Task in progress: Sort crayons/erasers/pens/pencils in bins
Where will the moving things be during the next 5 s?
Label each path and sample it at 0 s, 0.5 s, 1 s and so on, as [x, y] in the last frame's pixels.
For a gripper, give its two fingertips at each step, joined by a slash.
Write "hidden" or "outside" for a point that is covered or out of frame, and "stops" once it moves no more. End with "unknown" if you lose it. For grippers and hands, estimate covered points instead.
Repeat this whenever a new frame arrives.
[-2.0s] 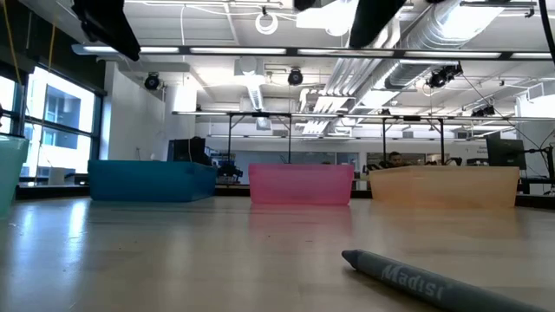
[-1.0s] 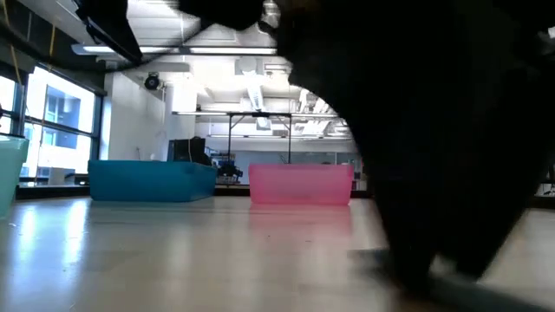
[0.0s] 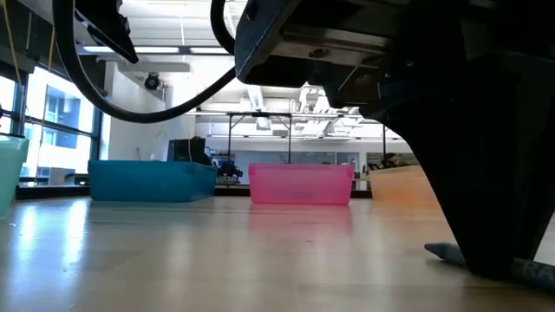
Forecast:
gray crayon: [501, 266] [477, 200] [371, 132] [282, 73] [217, 24] hidden hidden hidden hidden hidden hidden
robot's left gripper: [137, 61]/[134, 54] [130, 61]/[123, 51] [123, 66]/[116, 58] [84, 63]/[72, 49] [89, 42]/[74, 15] [121, 2]/outside outside outside outside [104, 25]/[103, 21] outside
robot's right gripper: [535, 308]/[537, 307] [446, 199]/[447, 199] [330, 118]/[331, 118] [264, 87]/[265, 87] [200, 38]/[200, 39] outside outside outside outside outside outside

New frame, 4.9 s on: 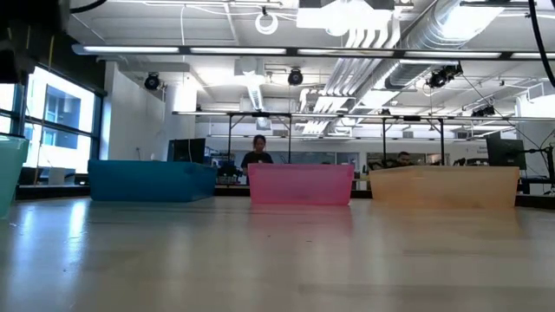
robot's left gripper: outside outside outside outside outside [117, 51]/[117, 51] [135, 62]/[135, 62] stops
robot's right gripper: outside outside outside outside outside outside outside outside [444, 31]/[433, 49] [437, 61]/[430, 77] [437, 65]/[430, 80]

